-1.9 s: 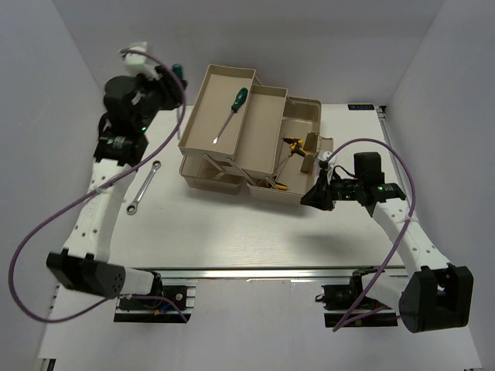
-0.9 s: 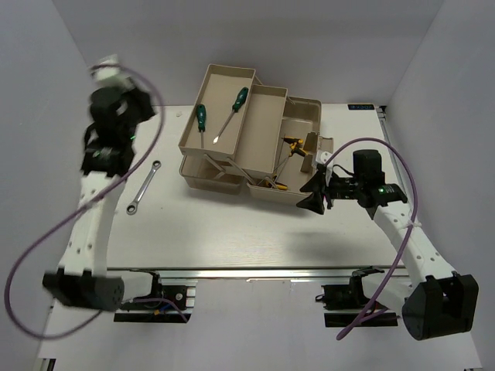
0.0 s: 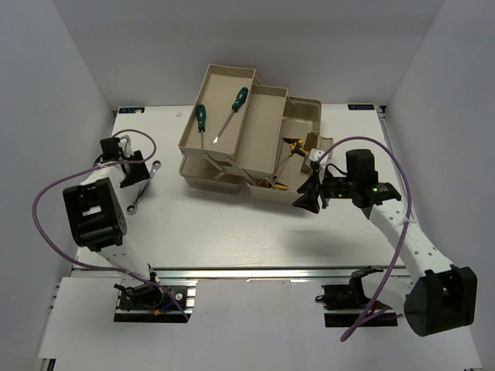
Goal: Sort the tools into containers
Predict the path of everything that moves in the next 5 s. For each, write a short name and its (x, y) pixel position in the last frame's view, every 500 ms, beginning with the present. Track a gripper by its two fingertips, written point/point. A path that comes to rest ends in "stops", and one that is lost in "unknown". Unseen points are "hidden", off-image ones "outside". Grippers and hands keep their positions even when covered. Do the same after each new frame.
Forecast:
silver ring wrench: (144, 188) (145, 188) (145, 200) (189, 218) (195, 222) (195, 223) (195, 222) (197, 221) (213, 227) (224, 233) (224, 233)
robot's left gripper: (134, 182)/(149, 177) (144, 183)/(149, 182) (143, 198)/(146, 197) (181, 219)/(189, 211) (179, 230)/(190, 215) (148, 209)/(161, 188) (132, 192)/(151, 173) (126, 199)/(145, 181) (126, 201)/(144, 183) (128, 204)/(146, 186) (120, 213)/(137, 194)
robot's right gripper: (292, 203)/(296, 191) (292, 203)/(296, 192) (292, 202)/(296, 191) (292, 198)/(296, 187) (273, 210)/(275, 196) (227, 245)/(230, 227) (196, 237)/(205, 222) (202, 230)/(206, 223) (226, 235)/(228, 231) (221, 237)/(224, 227) (223, 240)/(225, 230)

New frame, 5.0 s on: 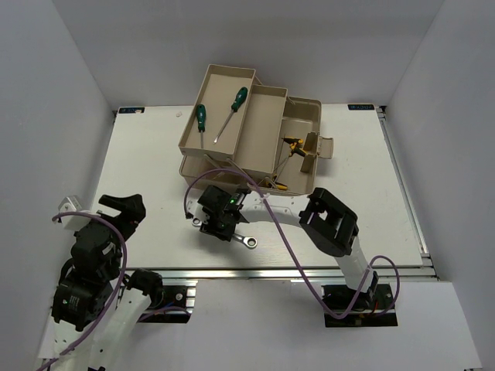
silver ring wrench: (224, 233) (224, 233) (224, 233) (239, 230) (237, 230) (243, 205) (263, 126) (266, 111) (262, 127) (261, 133) (261, 133)
robot's left gripper: (120, 213)/(137, 194) (120, 213)/(137, 194) (119, 214)/(135, 195) (120, 212)/(137, 193) (122, 211)/(138, 193) (125, 209)/(142, 190) (133, 203)/(151, 185) (132, 205)/(150, 188) (132, 207)/(150, 189) (139, 205)/(156, 189) (138, 209)/(154, 193)
robot's right gripper: (223, 240)/(225, 231) (225, 237)/(227, 231) (226, 234)/(227, 231) (239, 233)/(241, 230) (236, 232)/(237, 230) (242, 215)/(243, 211) (266, 121)/(270, 121) (257, 110)/(260, 112) (248, 115)/(265, 115) (241, 174)/(239, 153) (206, 209)/(206, 203)

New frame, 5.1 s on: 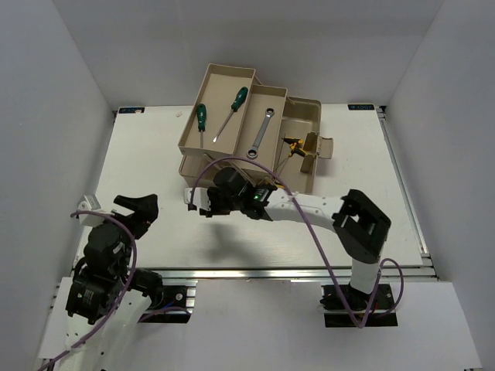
short green screwdriver: (201, 126) (201, 126) (201, 126) (202, 127) (211, 130) (230, 135) (241, 141) (243, 145) (243, 148) (246, 148) (255, 151)
silver ring wrench: (261, 133) (261, 133) (261, 133) (262, 133) (268, 134) (277, 136) (282, 138) hidden hidden hidden hidden
beige toolbox with translucent lid: (251, 138) (251, 138) (251, 138) (252, 137) (256, 137) (261, 138) (259, 141) (259, 143) (258, 145) (259, 145) (267, 144)
long green screwdriver: (231, 114) (231, 114) (231, 114) (232, 115) (239, 116) (255, 119) (267, 123) (268, 127) (267, 130) (271, 130) (280, 132)
yellow and black T-handle keys: (285, 164) (285, 164) (285, 164) (285, 164) (290, 164) (295, 164) hidden hidden (289, 175) stops
robot's left gripper: (138, 210)/(153, 194) (136, 218)/(150, 202) (136, 219)/(150, 203) (144, 220)/(157, 204) (164, 221)/(174, 205) (178, 212)/(185, 201) (189, 195)/(193, 186) (209, 173)/(211, 165) (214, 165)/(216, 157) (215, 162)/(216, 154) (215, 146)/(216, 138)
robot's right gripper: (206, 208)/(206, 201) (200, 192)/(201, 178) (193, 186)/(194, 169) (199, 182)/(199, 178) (207, 185)/(207, 184) (216, 183)/(217, 182) (223, 185)/(223, 184) (225, 188)/(226, 187) (222, 191)/(225, 176) (247, 166)/(247, 166) (347, 148)/(347, 148)

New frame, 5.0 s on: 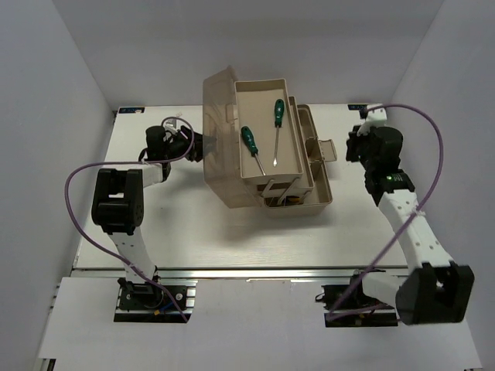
short green screwdriver: (253, 150) (276, 159) (275, 161) (270, 160) (246, 155) stops
beige toolbox with translucent lid: (266, 144) (281, 141) (291, 151) (285, 151) (264, 153) stops
long green screwdriver: (278, 131) (299, 141) (295, 144) (286, 144) (265, 147) stops
robot's left gripper: (215, 147)/(216, 139) (238, 127)/(240, 119) (253, 120)/(255, 112) (216, 129)/(227, 120) (195, 160)/(211, 150) (191, 158)/(201, 152) (197, 142)/(210, 139) (220, 143)/(235, 143) (224, 139)/(239, 140) (229, 135)/(244, 137) (228, 132)/(243, 134)
robot's right gripper: (346, 141)/(346, 141) (322, 184)/(322, 184) (328, 173)/(328, 173) (320, 170)/(320, 170) (292, 176)/(292, 176) (319, 167)/(319, 167) (311, 178)/(311, 178) (301, 155)/(301, 155) (299, 165)/(299, 165) (293, 173)/(293, 173) (292, 172)/(292, 172)

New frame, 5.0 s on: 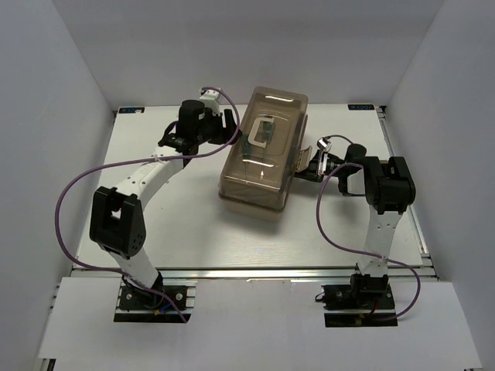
short green screwdriver: (245, 155) (248, 155) (252, 157) (254, 158) (254, 158) (254, 158) (257, 158) (265, 158) (268, 158) (268, 158) (276, 160)
beige toolbox with translucent lid: (264, 151) (265, 150) (267, 150) (268, 150) (268, 150) (268, 150) (271, 150) (281, 152) (283, 152) (283, 152) (290, 153)
long green screwdriver: (265, 146) (267, 144) (269, 143) (270, 143) (270, 143) (270, 143) (274, 143) (284, 145) (286, 145) (286, 145) (294, 146)
robot's left gripper: (227, 132)/(243, 134) (228, 130)/(244, 132) (233, 130)/(248, 133) (234, 125)/(249, 128) (234, 125)/(249, 128) (235, 123)/(250, 125) (236, 119)/(253, 121) (244, 128)/(263, 127) (192, 133)/(215, 127) (181, 185)/(201, 177) (192, 192)/(209, 182)
robot's right gripper: (292, 172)/(292, 172) (292, 170)/(292, 170) (298, 162)/(298, 162) (306, 159)/(306, 159) (306, 157)/(306, 157) (301, 163)/(301, 163) (303, 164)/(303, 164) (329, 121)/(349, 116) (299, 119)/(317, 114) (307, 131)/(322, 131) (314, 129)/(324, 133)

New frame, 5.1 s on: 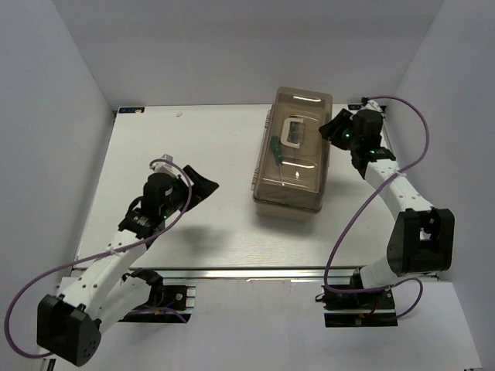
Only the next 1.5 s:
short green screwdriver: (278, 160) (301, 160) (299, 159) (300, 154)
beige toolbox with translucent lid: (292, 153) (316, 156) (315, 155) (317, 151)
long green screwdriver: (296, 147) (321, 150) (320, 149) (321, 144)
robot's left gripper: (201, 196)/(217, 185) (239, 202)/(255, 194) (261, 214)/(276, 208) (269, 208)/(285, 202)
robot's right gripper: (323, 131)/(332, 136) (344, 136)/(356, 144) (328, 146)/(348, 140) (329, 173)/(350, 162)

